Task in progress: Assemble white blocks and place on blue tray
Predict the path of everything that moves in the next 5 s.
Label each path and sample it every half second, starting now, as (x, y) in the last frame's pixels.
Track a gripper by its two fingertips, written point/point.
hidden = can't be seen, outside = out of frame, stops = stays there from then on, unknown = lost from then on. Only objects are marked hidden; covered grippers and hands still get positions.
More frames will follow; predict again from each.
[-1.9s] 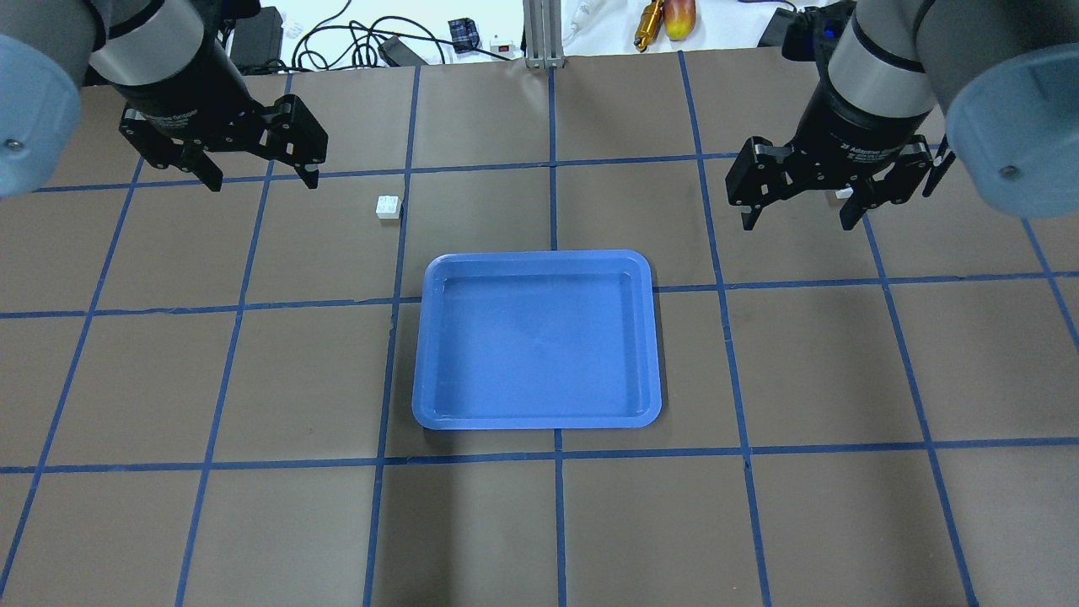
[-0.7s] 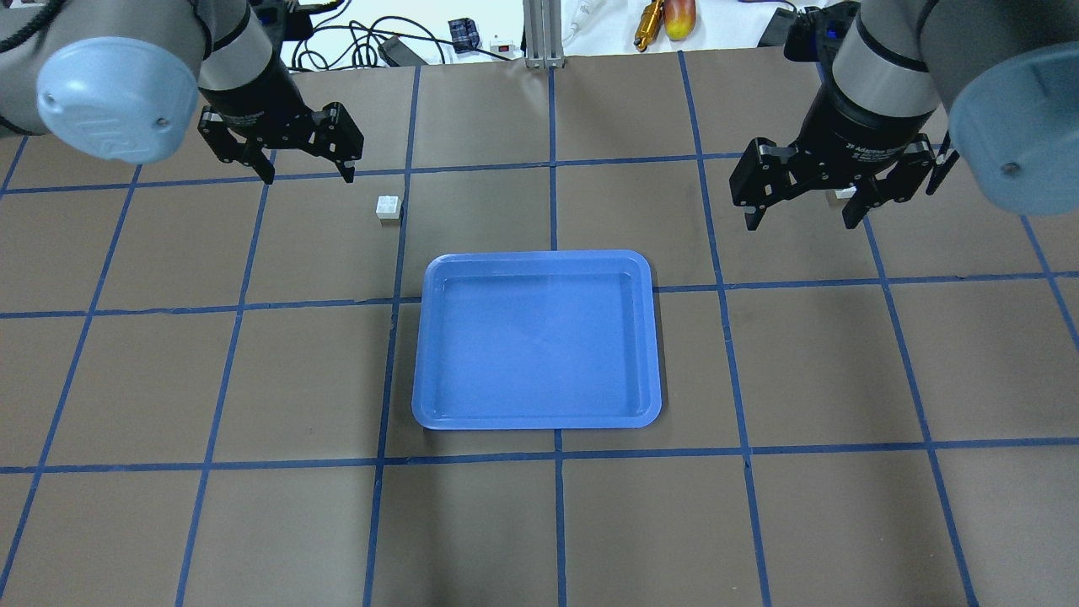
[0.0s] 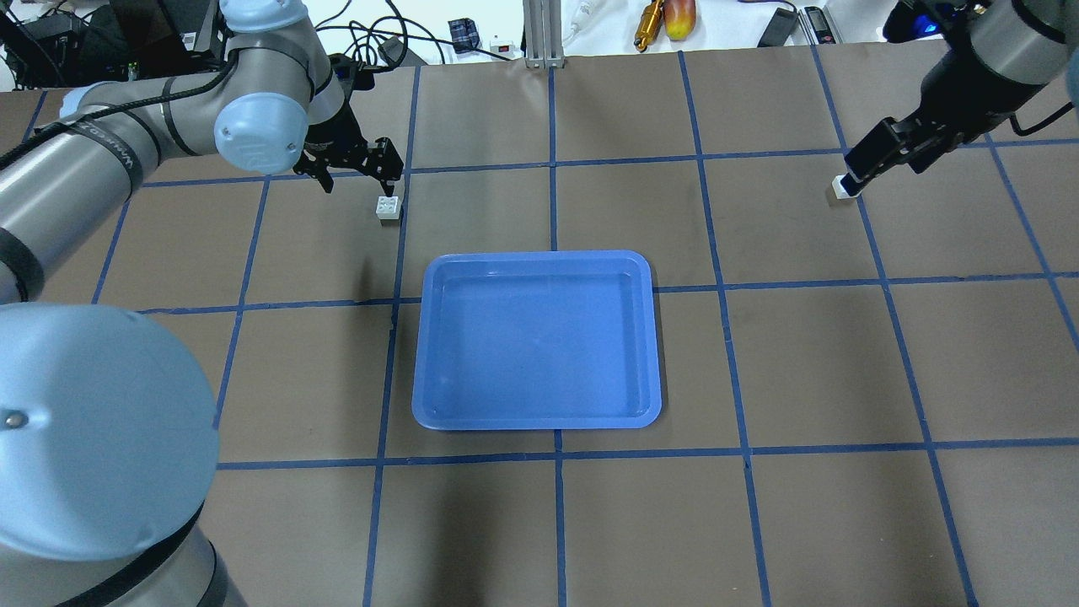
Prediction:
white block: (388, 207) (388, 207) (388, 207) (383, 204) (425, 232) (474, 264) (523, 297) (531, 326) (531, 339) stops
robot's left gripper: (333, 189)/(388, 192) (352, 202)/(403, 206) (364, 208)/(407, 210) (376, 209)/(396, 210) (389, 199)/(410, 200) (467, 250)/(490, 251) (513, 299)/(536, 299) (524, 334)/(547, 334) (523, 342)/(547, 342) (505, 335)/(564, 331) (477, 307)/(537, 296)
robot's right gripper: (846, 188)/(908, 168) (883, 191)/(913, 155) (883, 193)/(898, 149) (896, 191)/(899, 145) (886, 201)/(877, 156) (875, 207)/(863, 162) (861, 209)/(849, 165) (858, 207)/(845, 165) (859, 205)/(846, 164) (856, 205)/(845, 169) (854, 200)/(848, 183)

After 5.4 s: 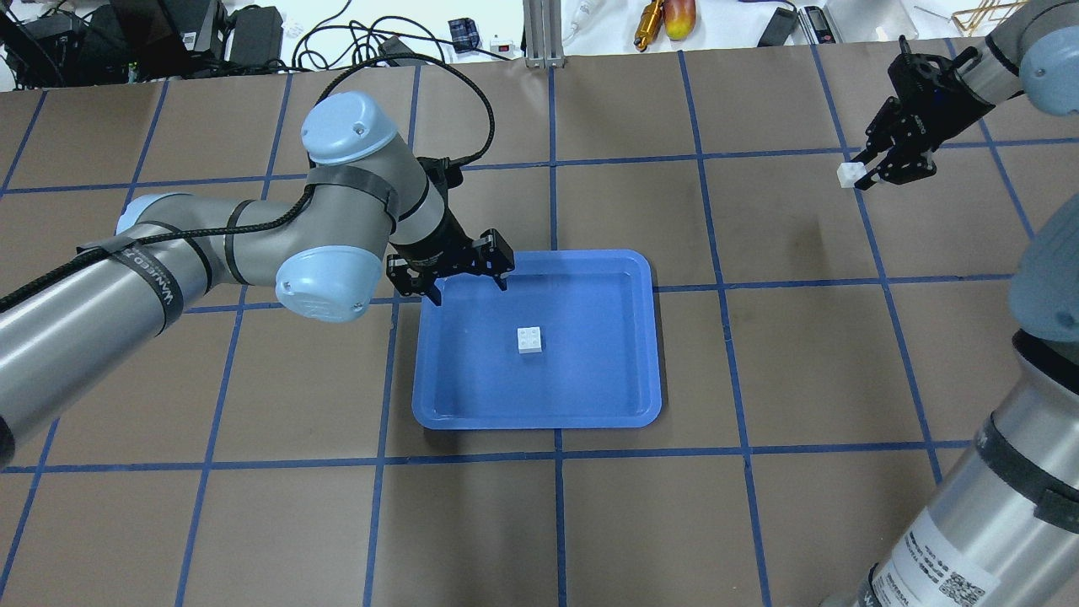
white block: (851, 174) (792, 203) (732, 233) (676, 268) (620, 304) (580, 314) (566, 322) (562, 328) (560, 332) (556, 337) (551, 342)
robot's left gripper: (443, 301)/(503, 287) (443, 312)/(498, 302) (470, 320)/(491, 316) (497, 330)/(501, 329) (499, 335)/(503, 334) (501, 335)/(505, 334) stops
robot's right gripper: (855, 188)/(849, 171) (804, 181)/(798, 163) (734, 250)/(730, 229) (655, 316)/(655, 293) (614, 331)/(613, 308) (581, 326)/(581, 303) (567, 337)/(567, 315) (565, 340)/(564, 319) (563, 346)/(563, 325) (558, 352)/(558, 331) (556, 357)/(555, 336)

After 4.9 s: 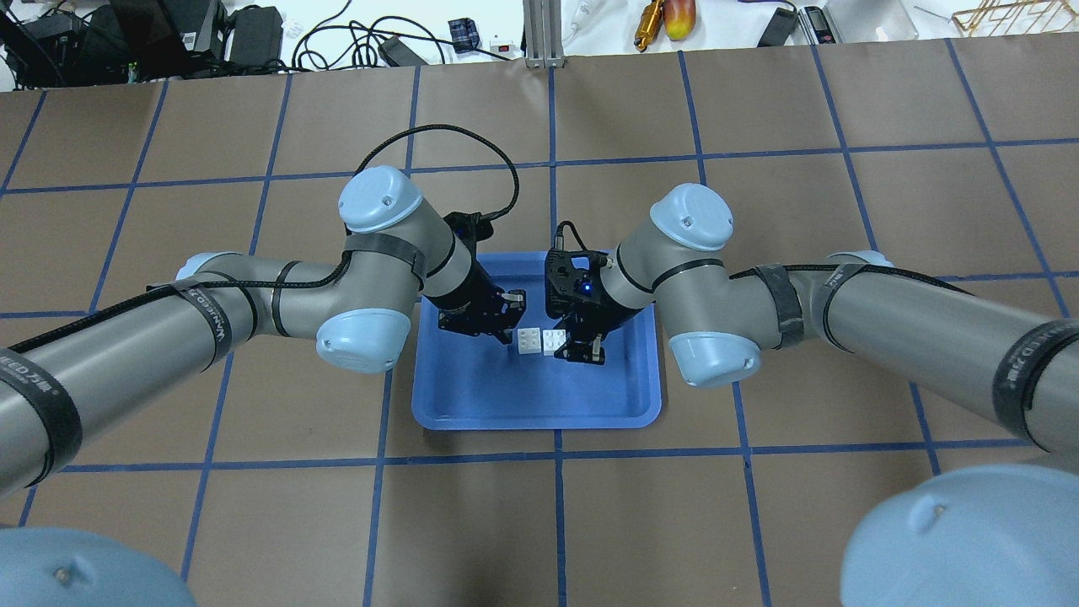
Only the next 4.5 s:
robot's left gripper: (509, 339)/(509, 338) (509, 338)/(509, 338) (509, 338)/(509, 338) (510, 338)/(510, 338) (511, 338)/(512, 338) (514, 338)/(514, 338) (510, 311)/(511, 311) (457, 235)/(458, 235) (366, 206)/(367, 206) (305, 210)/(310, 210)
robot's right gripper: (557, 355)/(557, 334) (553, 359)/(552, 338) (552, 362)/(552, 334) (552, 364)/(554, 324) (554, 357)/(565, 306) (569, 331)/(594, 283) (629, 278)/(672, 242) (732, 196)/(800, 184) (764, 180)/(848, 182) (756, 182)/(846, 185)

